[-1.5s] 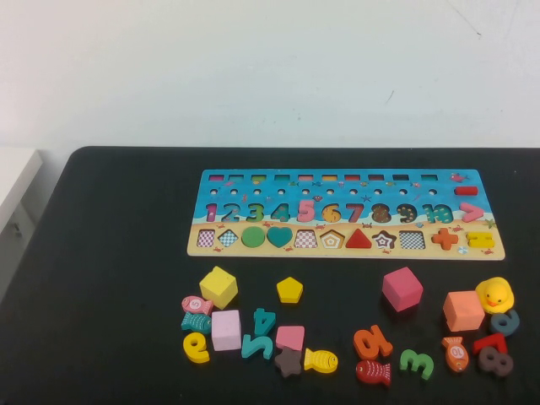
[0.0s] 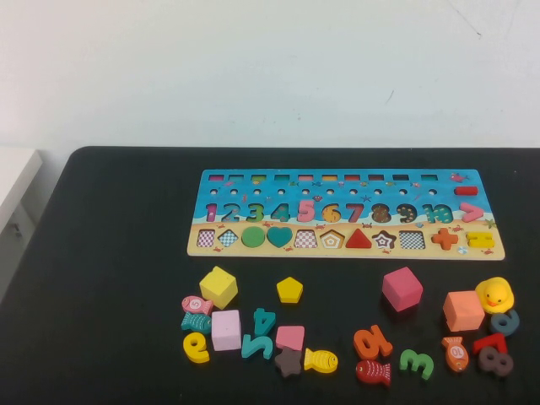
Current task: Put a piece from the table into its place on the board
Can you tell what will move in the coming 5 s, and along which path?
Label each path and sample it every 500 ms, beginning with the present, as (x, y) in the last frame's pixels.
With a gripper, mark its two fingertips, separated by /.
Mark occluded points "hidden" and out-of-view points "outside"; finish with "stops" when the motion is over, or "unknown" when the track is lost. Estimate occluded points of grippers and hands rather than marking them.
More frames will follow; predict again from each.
yellow pentagon piece: (289, 290) (289, 290) (289, 290) (289, 290) (289, 290) (289, 290) (289, 290) (289, 290) (289, 290) (296, 273) (318, 239)
robot's left gripper: outside outside outside outside (48, 149)/(48, 149) (226, 240)/(226, 240) (279, 283)/(305, 291) (286, 272)/(322, 280) (286, 284)/(319, 291) (292, 285)/(314, 289) (324, 220)/(346, 224)

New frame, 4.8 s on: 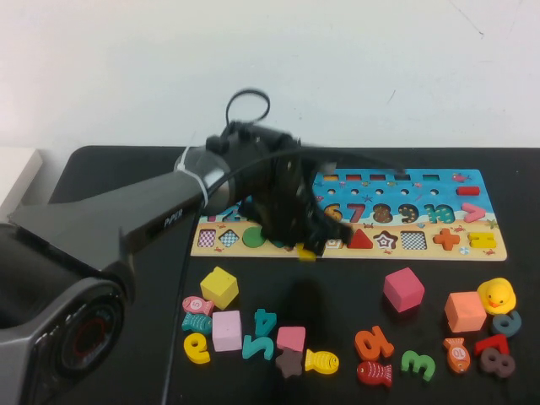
yellow pentagon piece: (307, 248) (333, 225) (333, 232) (333, 237) stops
robot's left gripper: (310, 242)/(332, 247) (338, 217)/(359, 221) (337, 227)/(357, 231) (336, 233)/(357, 237) (338, 234)/(358, 239) (331, 231)/(364, 240) (332, 163)/(348, 169) outside outside outside outside

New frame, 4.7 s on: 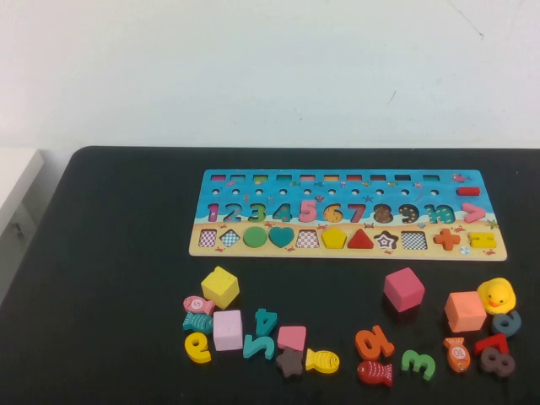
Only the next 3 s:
robot's left gripper: outside (31, 373)/(31, 373) outside outside outside outside outside

